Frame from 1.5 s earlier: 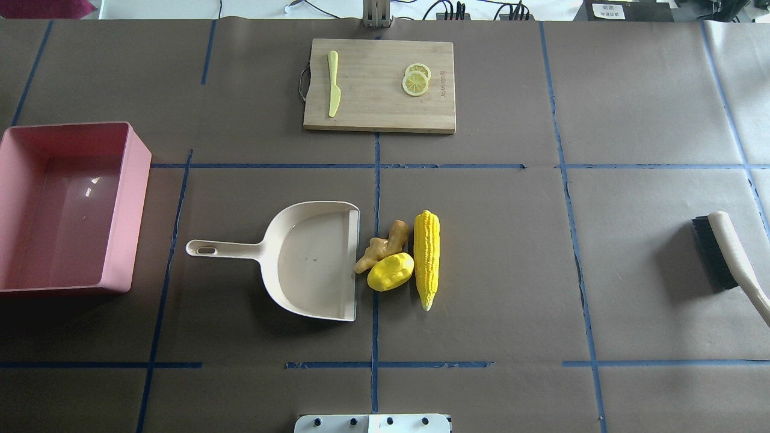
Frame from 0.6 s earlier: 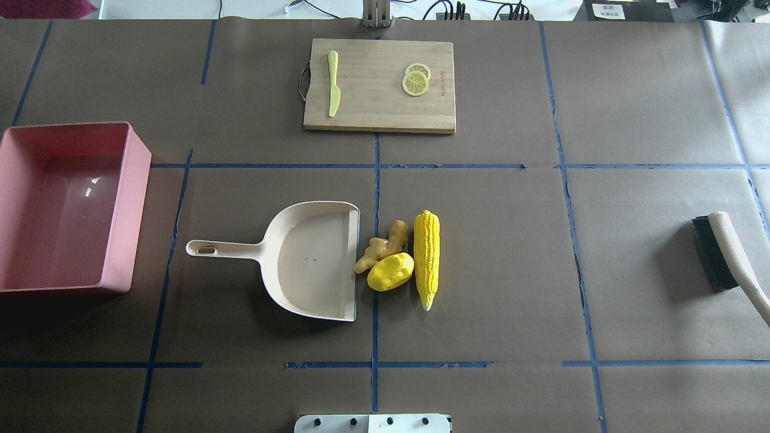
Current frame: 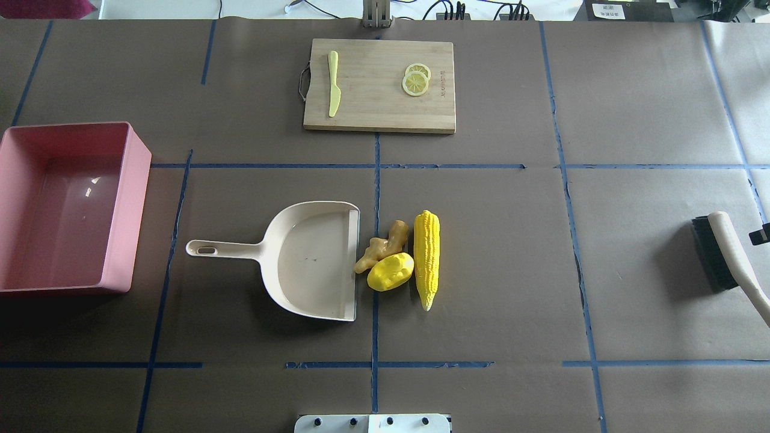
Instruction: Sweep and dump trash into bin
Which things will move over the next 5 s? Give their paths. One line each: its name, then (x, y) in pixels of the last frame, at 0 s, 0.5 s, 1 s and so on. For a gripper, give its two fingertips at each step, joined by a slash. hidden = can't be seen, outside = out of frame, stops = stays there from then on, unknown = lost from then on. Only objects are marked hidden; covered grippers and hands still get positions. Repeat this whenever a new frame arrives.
robot's left gripper: outside outside outside outside outside outside outside outside (44, 116)/(60, 157) (166, 162)/(169, 206) (232, 208)/(231, 254)
robot's right gripper: (721, 249)/(760, 244) (723, 291)/(764, 285) (716, 307)/(753, 299) (718, 304)/(733, 300) (719, 300)/(730, 297) (714, 297)/(725, 295) stops

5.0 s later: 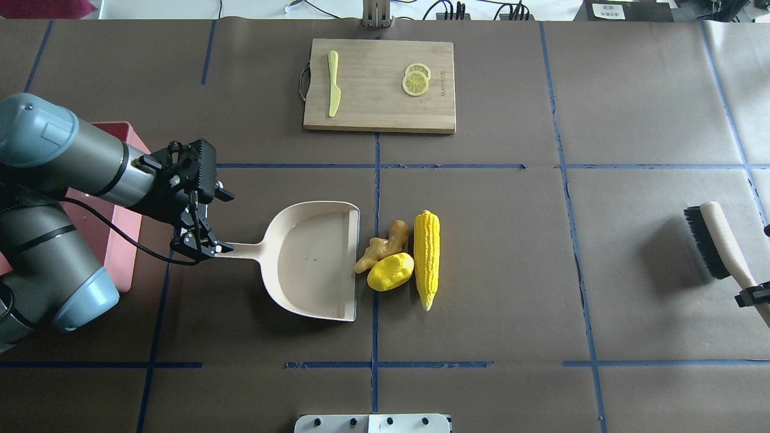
beige dustpan: (296, 259) (296, 259) (296, 259) (296, 259) (295, 260) (287, 248) (277, 233) (273, 228) (290, 251) (295, 256) (301, 258)
robot's left gripper: (233, 210)/(232, 256) (244, 235)/(241, 280) (246, 245)/(242, 289) (254, 248)/(251, 287) (257, 255)/(255, 276) (249, 238)/(248, 254) (236, 221)/(236, 237) (239, 227)/(238, 244) (249, 244)/(248, 260) (256, 247)/(254, 263) (264, 252)/(263, 268)

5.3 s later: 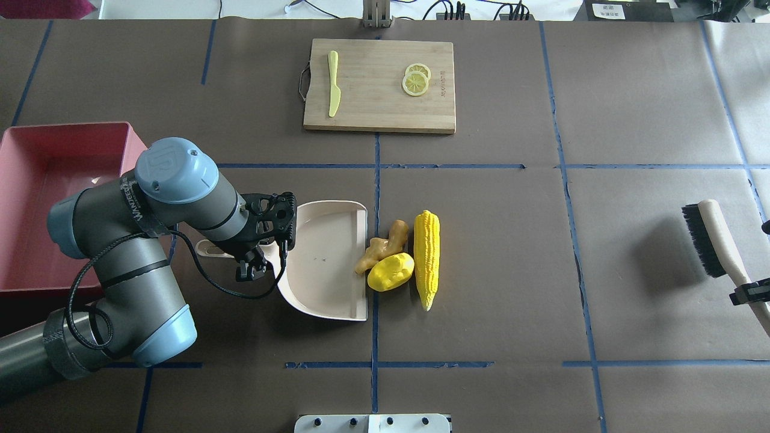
beige hand brush with black bristles: (724, 256) (666, 261) (608, 266) (549, 270) (489, 276) (444, 287) (404, 290) (383, 287) (368, 285) (354, 283) (365, 285)
yellow corn cob: (427, 257) (427, 257) (427, 257) (427, 257) (427, 257) (413, 258) (374, 260) (357, 257) (341, 255) (327, 253) (336, 252)
ginger root: (383, 247) (384, 246) (385, 246) (386, 245) (387, 244) (376, 239) (336, 221) (321, 229) (311, 232) (301, 235) (304, 242)
yellow potato: (390, 272) (390, 272) (390, 272) (390, 272) (390, 272) (380, 270) (343, 266) (329, 269) (315, 273) (301, 277) (312, 275)
robot's right gripper: (698, 287)/(709, 286) (658, 281)/(669, 281) (605, 298)/(616, 298) (538, 307)/(549, 307) (469, 311)/(480, 311) (418, 321)/(430, 322) (387, 322)/(400, 322) (366, 319)/(378, 320) (341, 315)/(354, 315) (336, 315)/(349, 315) (345, 314)/(358, 315)

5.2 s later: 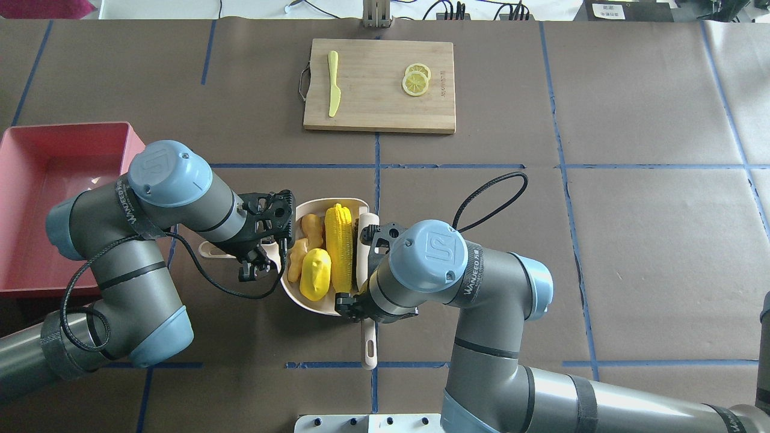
beige dustpan: (308, 256) (308, 256) (310, 254) (315, 249) (325, 238) (319, 221) (267, 182) (163, 139) (76, 120) (6, 114) (12, 111)
beige hand brush with black bristles: (368, 286) (387, 284) (402, 281) (429, 277) (454, 274) (458, 274) stops
yellow corn cob: (339, 251) (350, 250) (349, 248) (353, 241) (360, 228) (352, 209) (298, 171) (197, 129) (109, 111) (28, 106) (13, 116)
ginger root: (306, 244) (306, 244) (307, 243) (310, 239) (317, 229) (311, 212) (257, 176) (154, 137) (103, 121) hidden hidden
yellow potato: (315, 274) (323, 272) (323, 270) (329, 265) (334, 257) (328, 241) (274, 207) (172, 168) (84, 150) (7, 146) hidden
robot's left gripper: (268, 251)/(267, 267) (267, 251)/(267, 267) (268, 251)/(268, 266) (274, 248)/(275, 263) (280, 240)/(281, 256) (266, 212)/(269, 229) (211, 185)/(215, 201) (116, 156)/(120, 172) (13, 140)/(18, 156) outside outside
robot's right gripper: (353, 313)/(366, 313) (373, 309)/(386, 310) (389, 303)/(402, 303) (427, 301)/(440, 300) (443, 301)/(456, 299) (447, 299)/(460, 298) stops

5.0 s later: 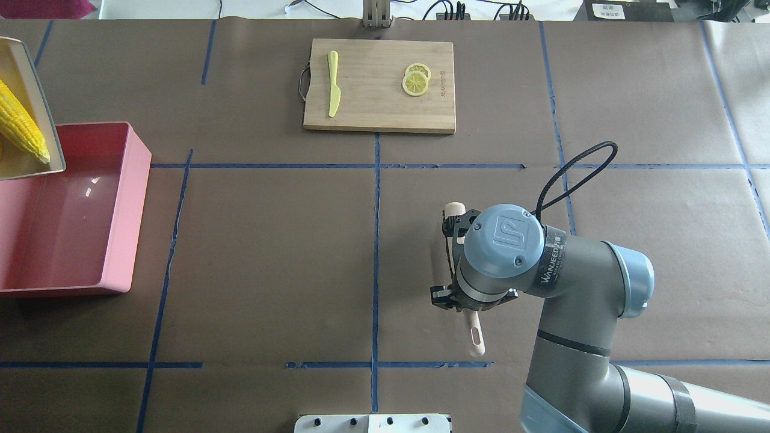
beige dustpan: (12, 111) (13, 133) (14, 155) (12, 140) (13, 137) (15, 130) (17, 118) (75, 119) (175, 158) (243, 204) (279, 239)
yellow corn cob: (12, 117) (29, 148) (45, 179) (108, 203) (115, 201) (115, 200) (115, 200) (115, 200) (115, 200) (115, 200) hidden
ginger root: hidden hidden (1, 160) (83, 182) (99, 179) stops
yellow potato: hidden hidden (2, 201) (68, 235) (72, 237) (72, 237) (72, 237) (72, 237) (72, 237) (72, 237) hidden
robot's left gripper: outside outside outside outside outside outside outside (8, 122)/(7, 140) (157, 177)/(155, 194) (225, 216)/(223, 232) (257, 244)/(256, 260)

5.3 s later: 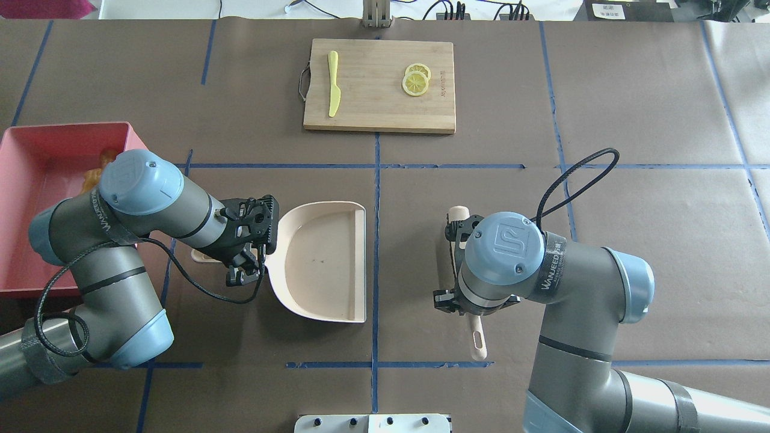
robot's left gripper: (262, 255)/(261, 270) (267, 256)/(265, 274) (265, 236)/(262, 278) (256, 213)/(255, 259) (201, 158)/(206, 203) (98, 120)/(114, 164) outside outside outside outside outside

